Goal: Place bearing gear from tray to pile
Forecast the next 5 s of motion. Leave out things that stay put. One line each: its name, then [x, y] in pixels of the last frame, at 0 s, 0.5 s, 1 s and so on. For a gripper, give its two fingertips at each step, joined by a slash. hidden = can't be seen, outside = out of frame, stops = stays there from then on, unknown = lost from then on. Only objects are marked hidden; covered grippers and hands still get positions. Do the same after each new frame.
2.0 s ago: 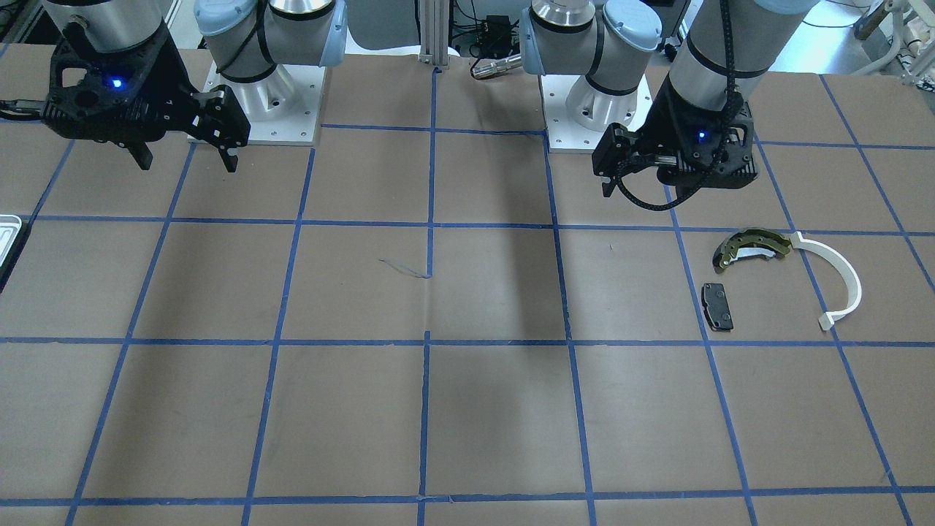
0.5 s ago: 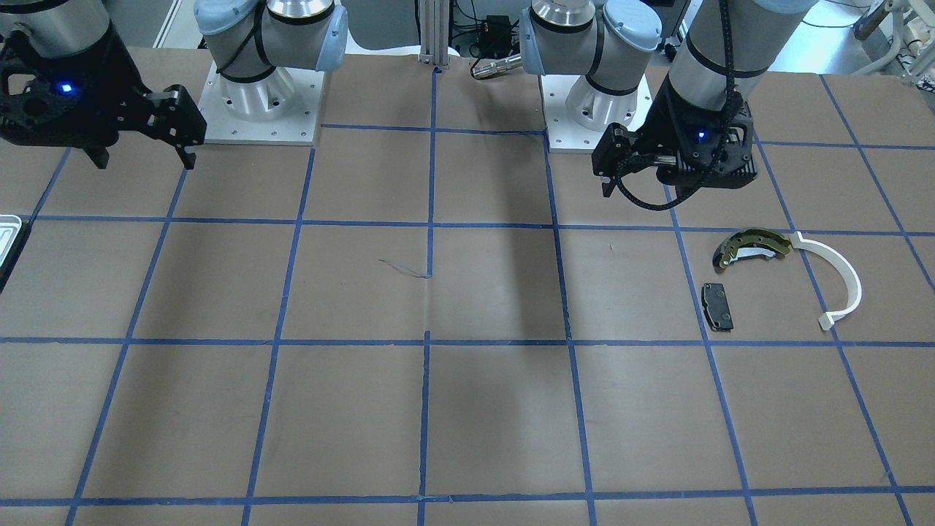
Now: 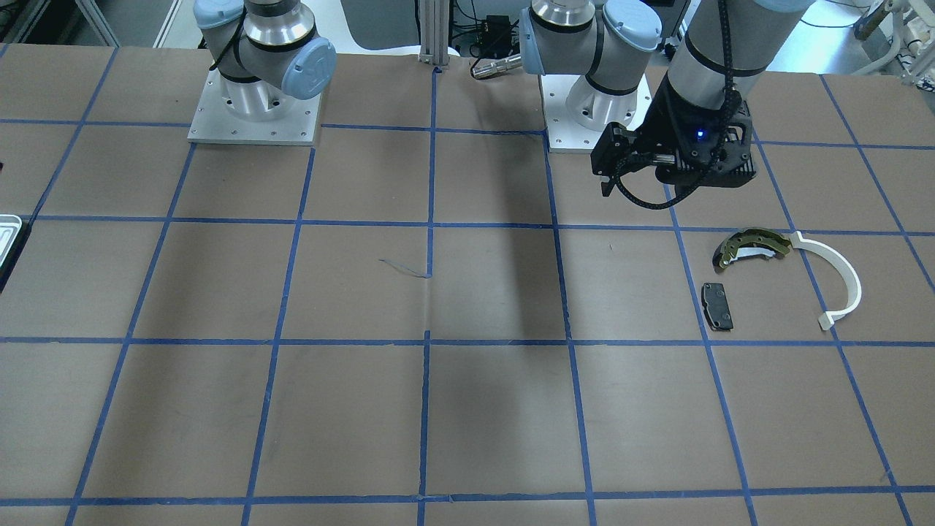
robot's right gripper: [1, 172]/outside outside outside outside outside outside outside outside outside outside outside

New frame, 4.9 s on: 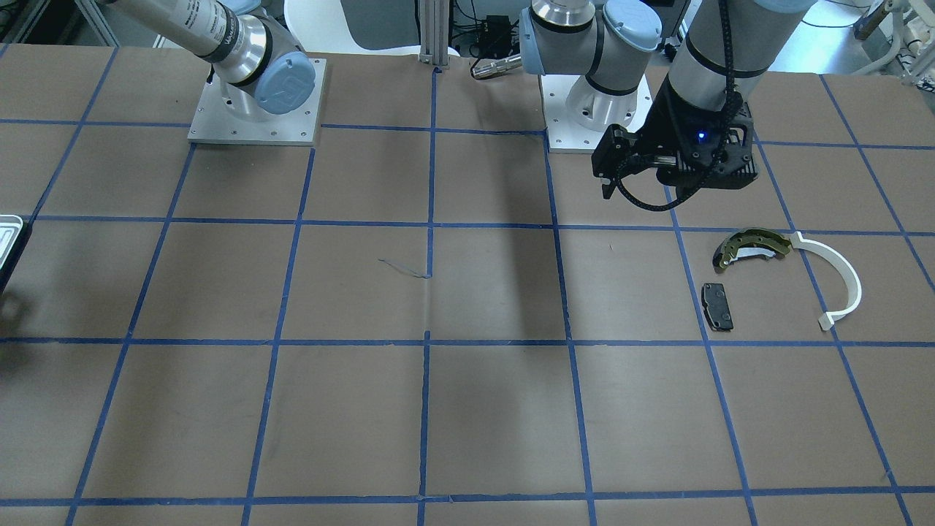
robot's left gripper: [674, 198]/[607, 195] [675, 199]/[608, 196] [675, 198]/[608, 195] [674, 198]/[607, 195] [675, 198]/[608, 195] [675, 198]/[608, 195] [675, 200]/[608, 197] [679, 201]/[613, 198] [681, 209]/[616, 208] [631, 243]/[570, 243] [538, 274]/[482, 272]
robot's right gripper: outside outside outside outside outside [174, 324]/[158, 325] [382, 305]/[368, 303] [461, 286]/[448, 284] [421, 307]/[383, 301] [211, 301]/[151, 291] [32, 278]/outside

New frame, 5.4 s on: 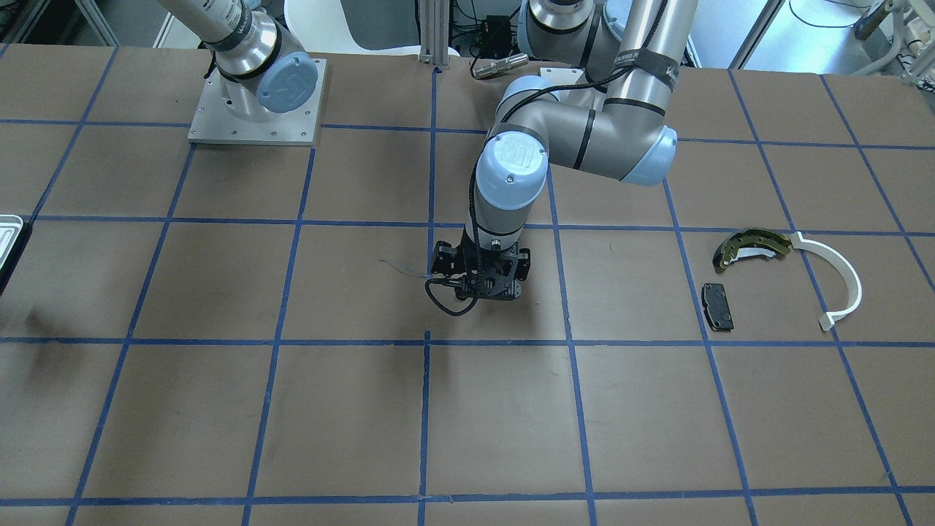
robot's left gripper: [498, 285]/[449, 281] [487, 288]/[443, 284] [482, 292]/[447, 289] [476, 296]/[451, 294] [475, 300]/[461, 299] [561, 315]/[546, 314] [711, 311]/[695, 310] [777, 294]/[764, 294] [768, 301]/[755, 300] [756, 297]/[744, 296] [760, 296]/[748, 296]
robot's right gripper: outside outside outside outside outside outside [2, 316]/outside [233, 338]/[218, 338] [408, 295]/[394, 295] [450, 298]/[436, 298] [420, 333]/[370, 332]

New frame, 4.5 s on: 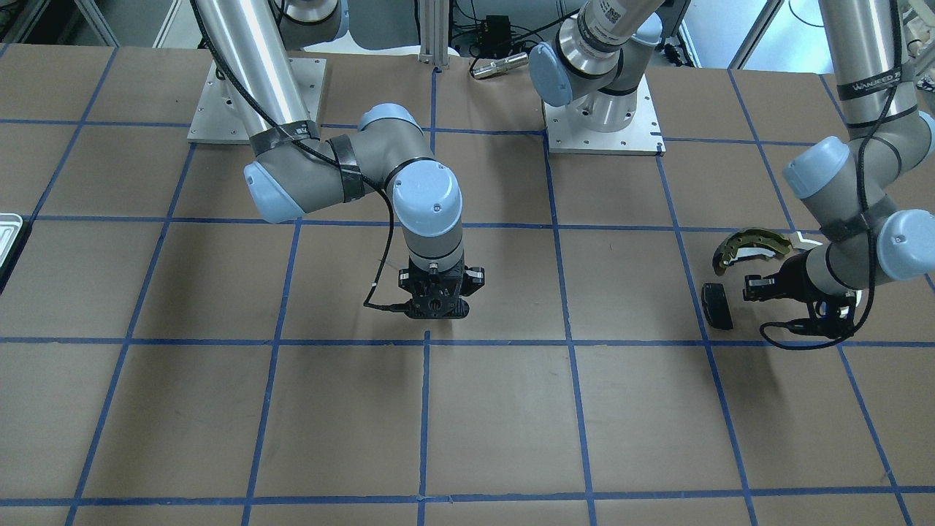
robot's left gripper: [756, 297]/[744, 296] [760, 296]/[748, 296] [777, 296]/[745, 297] [796, 307]/[744, 306] [709, 315]/[653, 316] [564, 300]/[508, 299] [503, 290]/[450, 287] [477, 303]/[427, 300] [466, 308]/[428, 306] [458, 308]/[438, 307] [454, 306]/[442, 306]
robot's right gripper: [450, 298]/[436, 298] [421, 333]/[372, 332] [250, 347]/[182, 354] [95, 332]/[16, 340] [59, 323]/outside [55, 319]/outside [56, 318]/outside [52, 320]/outside [55, 319]/outside [55, 321]/outside [73, 322]/outside

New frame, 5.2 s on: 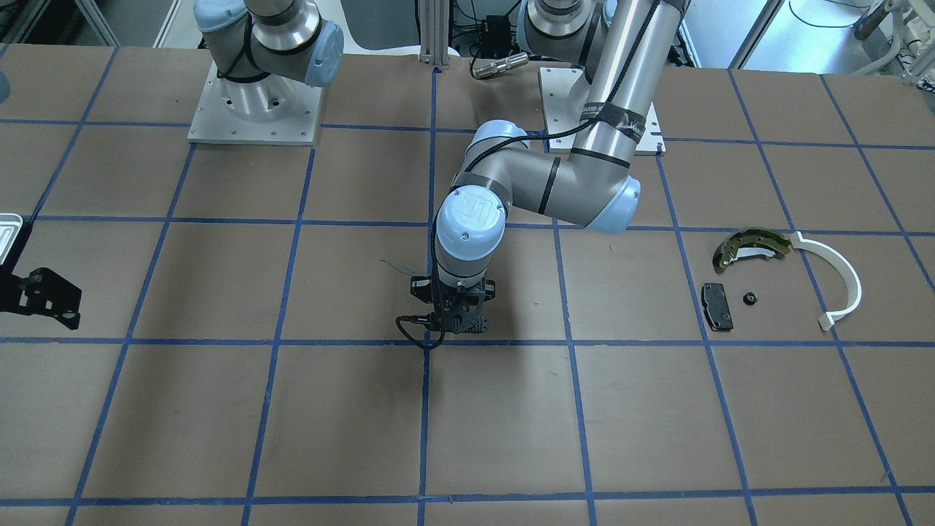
robot's left gripper: [461, 310]/[448, 310] [563, 333]/[549, 333] [720, 329]/[706, 328] [796, 311]/[783, 310] [791, 307]/[780, 306] [775, 302]/[764, 300] [774, 302]/[762, 301] [774, 304]/[762, 303] [769, 302]/[757, 301] [775, 302]/[754, 299] [799, 301]/[757, 296]
robot's right gripper: [89, 324]/[15, 332] [125, 290]/[57, 293] [220, 271]/[150, 279] [270, 247]/[200, 256] [271, 231]/[200, 239] stops

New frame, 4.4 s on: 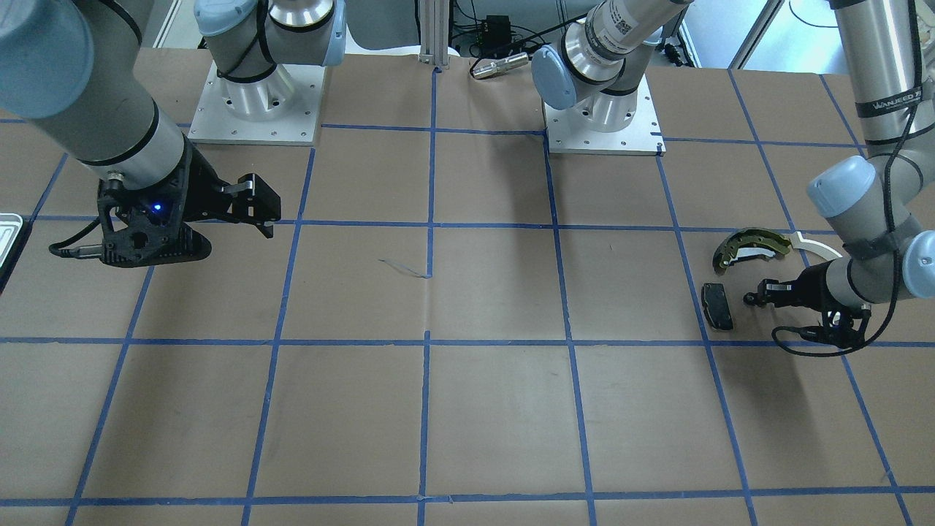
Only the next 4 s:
robot's left gripper: [771, 302]/[756, 300] [790, 301]/[755, 297] [805, 296]/[756, 290] [787, 288]/[730, 281] [722, 259]/[654, 248] [667, 213]/[600, 202] [668, 192]/[602, 183] stops

